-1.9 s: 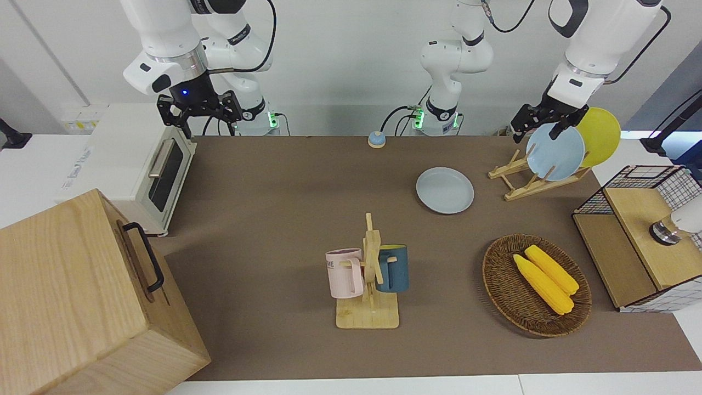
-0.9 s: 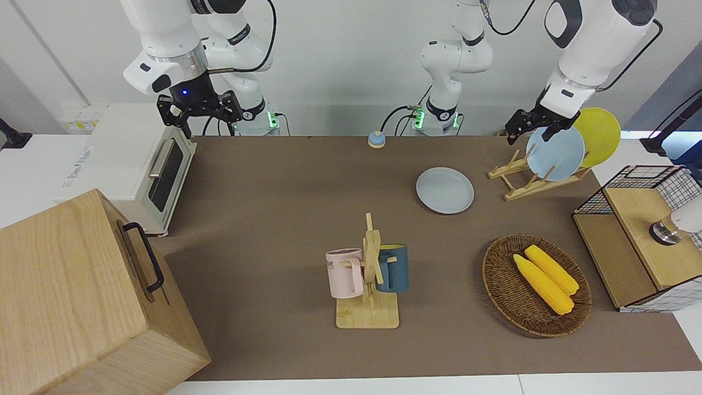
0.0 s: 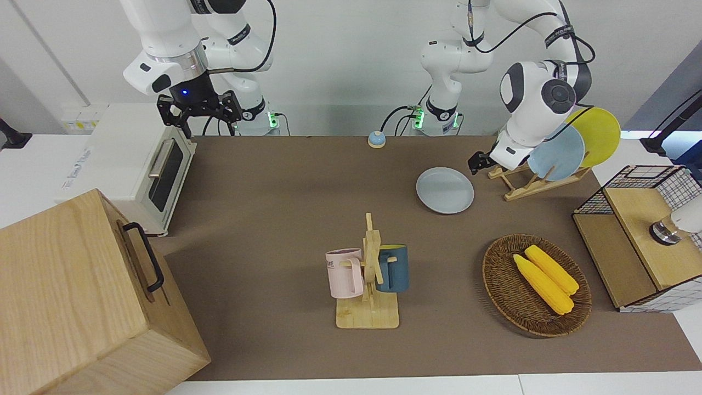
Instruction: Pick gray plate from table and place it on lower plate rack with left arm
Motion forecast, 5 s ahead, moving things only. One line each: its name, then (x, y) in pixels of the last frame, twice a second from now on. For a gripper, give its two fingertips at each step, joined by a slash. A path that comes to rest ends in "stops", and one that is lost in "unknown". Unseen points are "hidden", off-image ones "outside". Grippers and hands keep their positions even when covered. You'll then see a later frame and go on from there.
gray plate: (444, 190) (444, 190) (444, 190) (444, 191) (443, 191) (446, 192) (449, 194) (462, 190) (490, 173) (507, 164) (522, 156)
robot's left gripper: (474, 172)/(502, 169) (463, 181)/(490, 178) (458, 187)/(484, 184) (456, 192)/(480, 189) (466, 192)/(470, 192) (467, 191)/(468, 191) (473, 187)/(473, 187) (488, 180)/(489, 179) (515, 161)/(515, 161) (550, 132)/(550, 132) (568, 122)/(568, 122)

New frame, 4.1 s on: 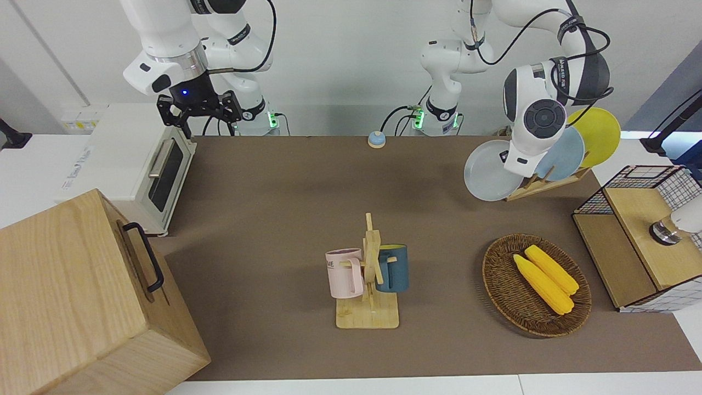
gray plate: (494, 170) (509, 163) (524, 155) (532, 155) (526, 163) stops
robot's left gripper: (522, 155)/(522, 155) (553, 130)/(553, 130) (568, 123)/(568, 123) (561, 137)/(562, 137) (554, 149)/(554, 148) (546, 150)/(546, 149) (557, 147)/(558, 147) (553, 150)/(553, 149) (545, 151)/(546, 150) (537, 155)/(553, 146) (521, 162)/(550, 146)

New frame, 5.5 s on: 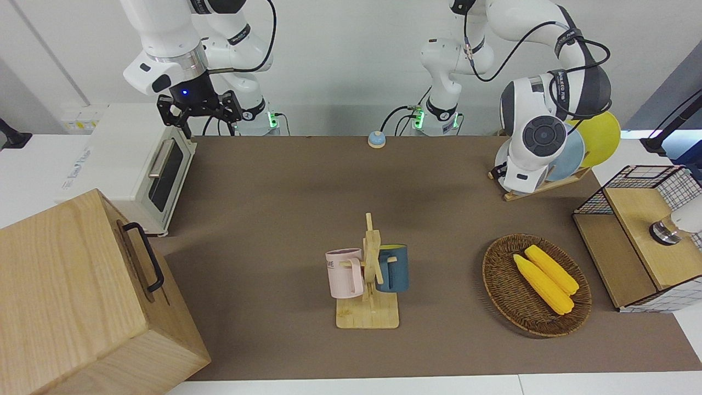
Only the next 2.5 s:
robot's left gripper: (504, 172)/(534, 156) (496, 174)/(526, 160) (514, 162)/(540, 149) (500, 151)/(531, 145) (503, 141)/(537, 139) (499, 139)/(531, 135)

